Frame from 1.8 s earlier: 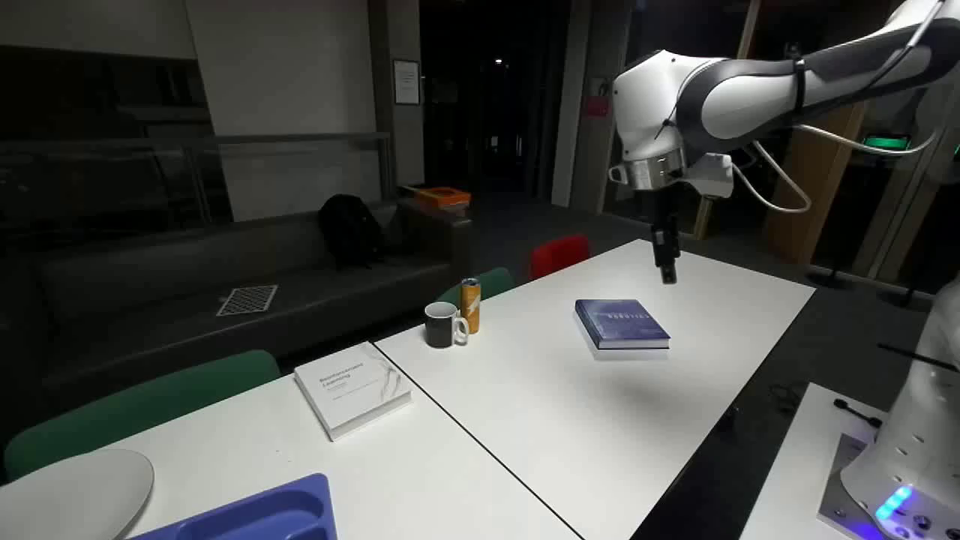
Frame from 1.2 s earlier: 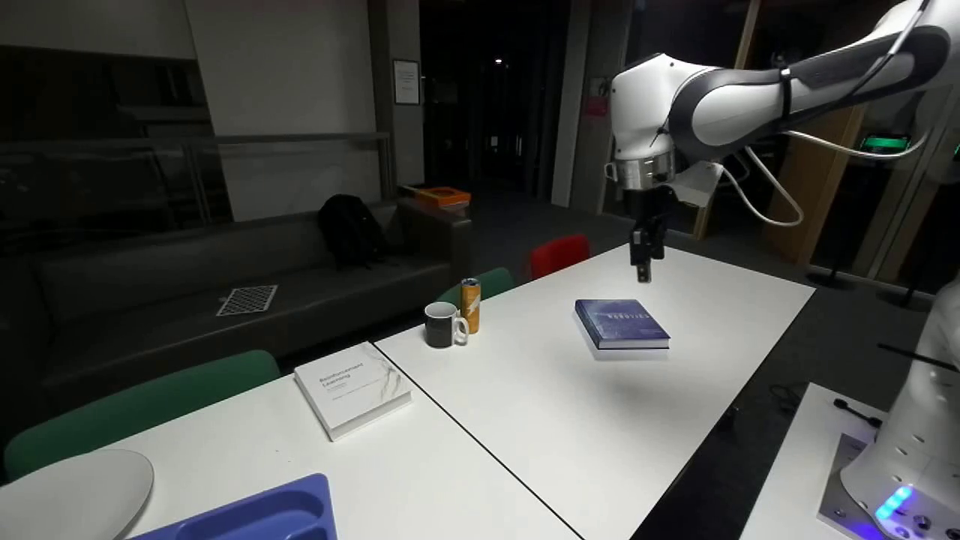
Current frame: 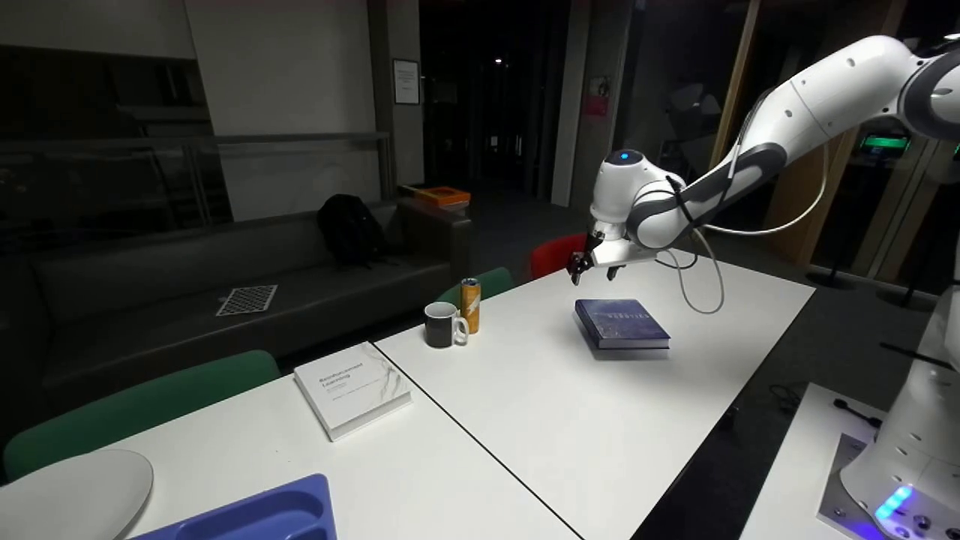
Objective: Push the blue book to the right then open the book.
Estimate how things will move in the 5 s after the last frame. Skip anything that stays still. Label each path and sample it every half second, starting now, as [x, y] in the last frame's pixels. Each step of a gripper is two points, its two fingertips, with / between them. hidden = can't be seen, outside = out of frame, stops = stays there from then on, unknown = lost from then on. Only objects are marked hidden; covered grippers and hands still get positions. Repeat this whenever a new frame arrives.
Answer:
gripper: [607, 279]/[576, 283] [611, 292]/[579, 297] [609, 301]/[577, 305] [606, 307]/[576, 312] [607, 316]/[576, 321] [605, 320]/[575, 325] [599, 321]/[569, 322] [603, 324]/[573, 323] [603, 336]/[573, 336] [596, 336]/[566, 336] [590, 337]/[561, 337]

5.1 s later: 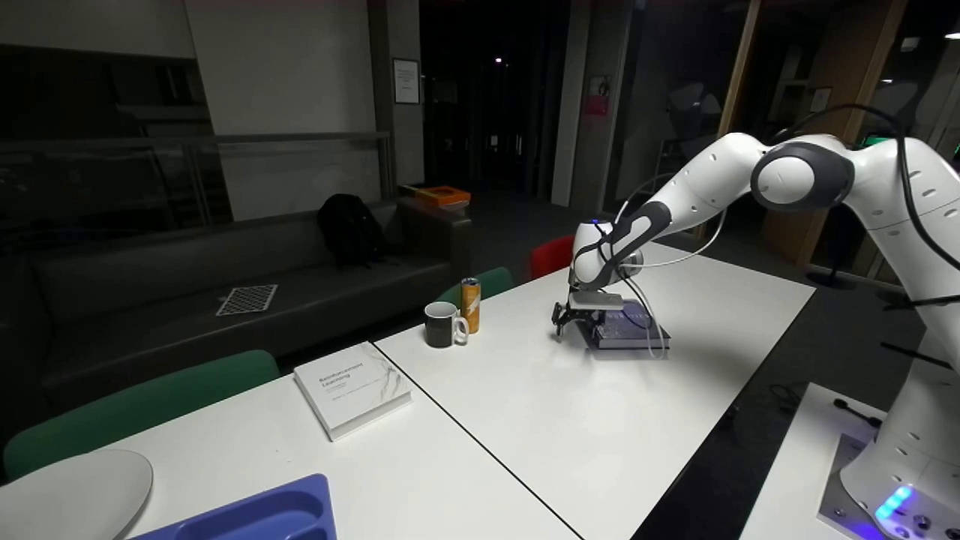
gripper: [590, 337]/[561, 337] [591, 336]/[562, 335] [594, 334]/[565, 333] [601, 336]/[572, 335] [606, 339]/[576, 338] [612, 340]/[583, 340] [619, 341]/[590, 341] [625, 342]/[595, 342] [630, 343]/[600, 342] stops

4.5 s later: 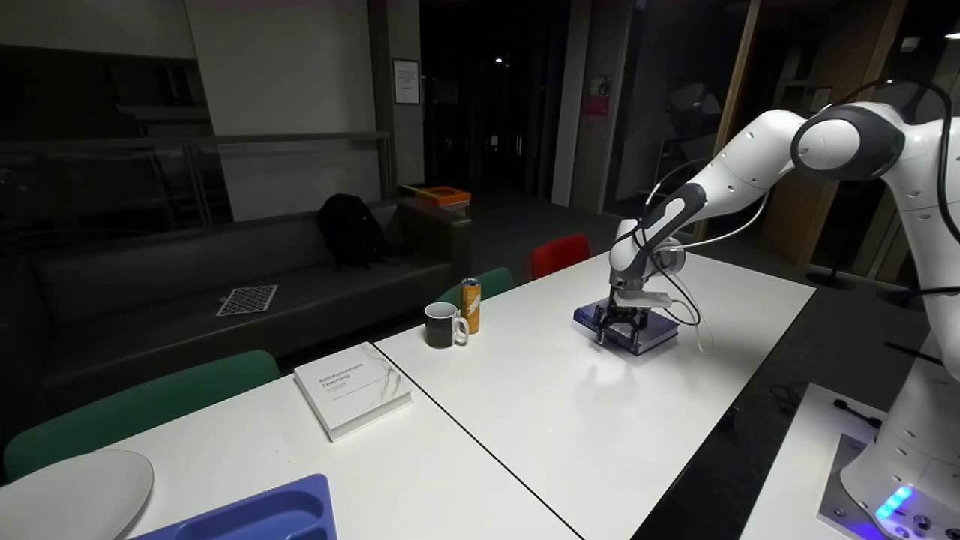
gripper: [632, 343]/[602, 343] [633, 343]/[603, 342] [632, 343]/[602, 342] [628, 346]/[598, 346] [631, 348]/[601, 348] [634, 347]/[604, 347] [636, 347]/[606, 347] [637, 347]/[607, 347] [634, 332]/[604, 332] [652, 304]/[624, 309] [670, 292]/[648, 303]

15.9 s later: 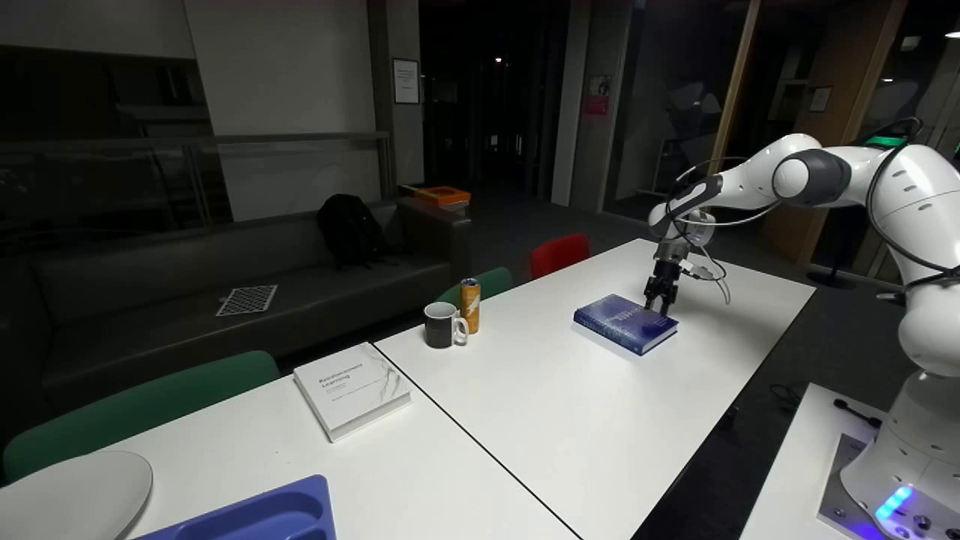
gripper: [664, 316]/[650, 313] [663, 316]/[649, 313] [663, 316]/[649, 313] [664, 318]/[650, 314] [663, 314]/[649, 310] [656, 305]/[643, 301] [650, 295]/[636, 292] [648, 286]/[634, 282] [646, 283]/[631, 277] [647, 287]/[632, 279] [644, 291]/[629, 283]

